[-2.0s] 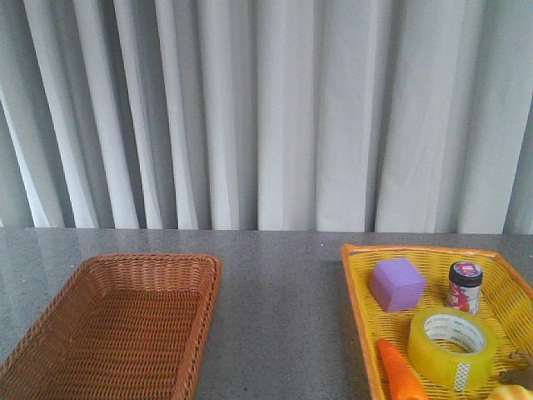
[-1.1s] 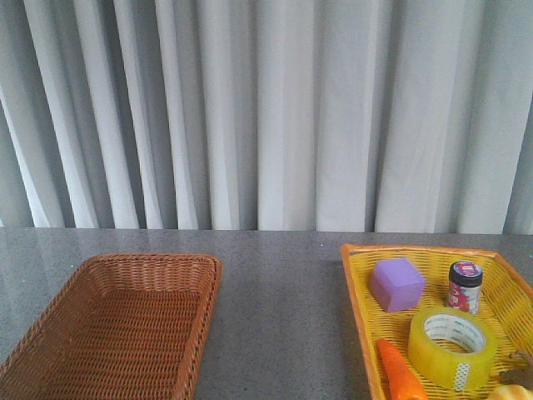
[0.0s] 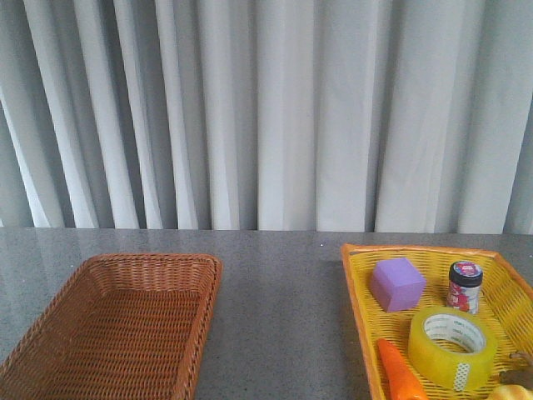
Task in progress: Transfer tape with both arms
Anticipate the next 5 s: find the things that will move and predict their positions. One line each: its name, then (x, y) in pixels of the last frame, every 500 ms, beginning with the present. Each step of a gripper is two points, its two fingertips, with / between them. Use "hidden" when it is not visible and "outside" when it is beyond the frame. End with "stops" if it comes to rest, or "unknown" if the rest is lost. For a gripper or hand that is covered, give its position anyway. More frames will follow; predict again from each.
yellow tape roll: (452, 348) (452, 348) (452, 348) (452, 348) (452, 348) (452, 348) (450, 348) (449, 348) (443, 336) (416, 253) (347, 277)
robot's right gripper: outside outside outside outside outside (517, 263)/outside (469, 329)/(506, 327) (458, 334)/(489, 332) (471, 340)/(484, 339) (480, 248)/(495, 247) (312, 245)/(322, 241)

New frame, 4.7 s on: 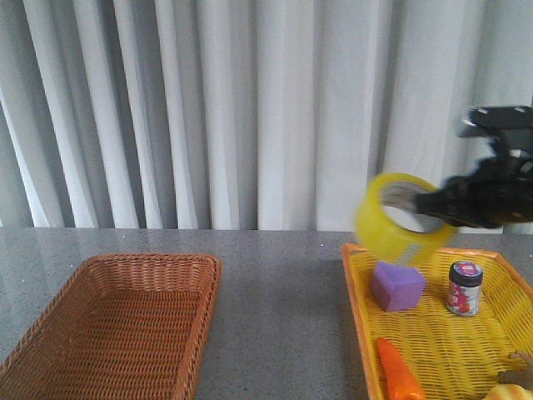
yellow tape roll: (406, 219) (307, 317) (267, 357) stops
robot's left gripper: outside outside outside outside outside outside (52, 299)/(80, 310) (175, 254)/(195, 271) (202, 261)/(220, 278) (204, 262)/(227, 286) (245, 251)/(265, 276)
robot's right gripper: (423, 206)/(436, 205) (288, 300)/(298, 294) (282, 335)/(292, 330) (279, 292)/(300, 281) (390, 192)/(406, 185) outside outside outside stops

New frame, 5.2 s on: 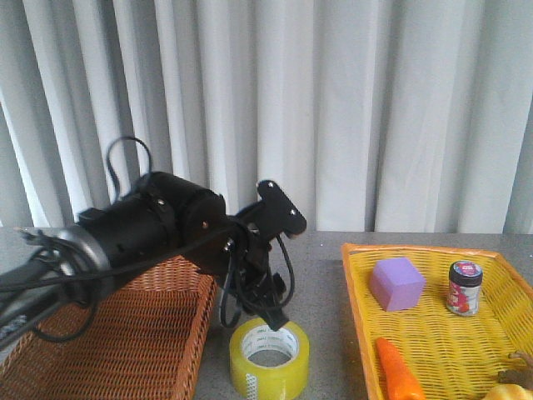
yellow tape roll: (269, 359) (269, 359) (269, 359) (270, 359) (279, 353) (244, 282) (167, 263) (127, 320) (131, 338) (133, 346) (133, 347)
robot's left gripper: (256, 276)/(274, 302) (256, 309)/(270, 335) (242, 322)/(257, 344) (253, 331)/(261, 341) (264, 335)/(272, 344) (250, 242)/(259, 250) (95, 216)/(106, 222) (106, 295)/(116, 299) (108, 320)/(118, 324) (108, 321)/(121, 325) (88, 264)/(105, 269)

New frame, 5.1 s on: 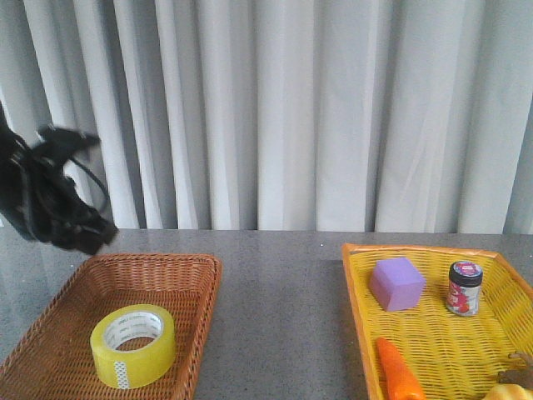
robot's left gripper: (77, 242)/(94, 247) outside outside outside outside outside outside outside stops

